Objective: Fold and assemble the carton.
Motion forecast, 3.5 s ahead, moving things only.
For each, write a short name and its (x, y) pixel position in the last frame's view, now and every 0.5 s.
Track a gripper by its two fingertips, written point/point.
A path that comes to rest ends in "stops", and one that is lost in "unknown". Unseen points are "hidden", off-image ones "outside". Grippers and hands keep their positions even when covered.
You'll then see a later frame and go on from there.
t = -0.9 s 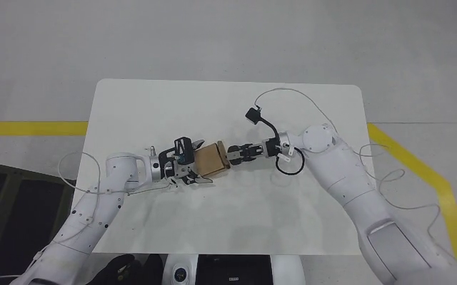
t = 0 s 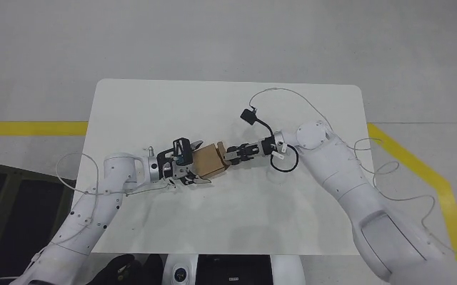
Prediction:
robot's left gripper: (202, 142)/(210, 185) (202, 142)/(209, 185) (202, 143)/(210, 186) (202, 143)/(210, 187) (201, 143)/(209, 186) (201, 143)/(209, 186) (201, 138)/(209, 183) (163, 115)/(183, 159)
robot's right gripper: (223, 157)/(226, 157) (222, 158)/(225, 158) (219, 159)/(221, 158) (215, 161)/(218, 160) (222, 158)/(225, 157) (220, 161)/(221, 161) (223, 150)/(223, 150) (236, 131)/(241, 126)

